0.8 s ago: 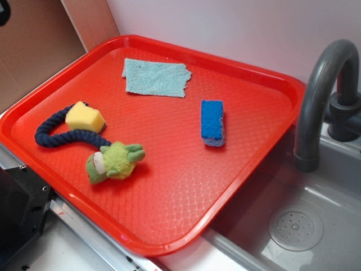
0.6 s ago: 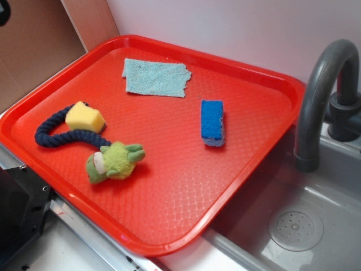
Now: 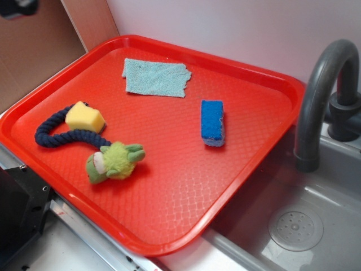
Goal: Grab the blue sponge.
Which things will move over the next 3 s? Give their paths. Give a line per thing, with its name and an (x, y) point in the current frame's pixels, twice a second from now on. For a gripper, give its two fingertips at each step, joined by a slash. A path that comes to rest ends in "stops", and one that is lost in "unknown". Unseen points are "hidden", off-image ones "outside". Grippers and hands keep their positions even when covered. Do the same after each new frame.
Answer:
robot's right gripper: outside/(16, 16) (61, 48)/(107, 38) (131, 67)/(178, 60) (171, 95)/(218, 93) (191, 120)/(236, 120) (202, 126)/(246, 125) (197, 125)/(226, 125)

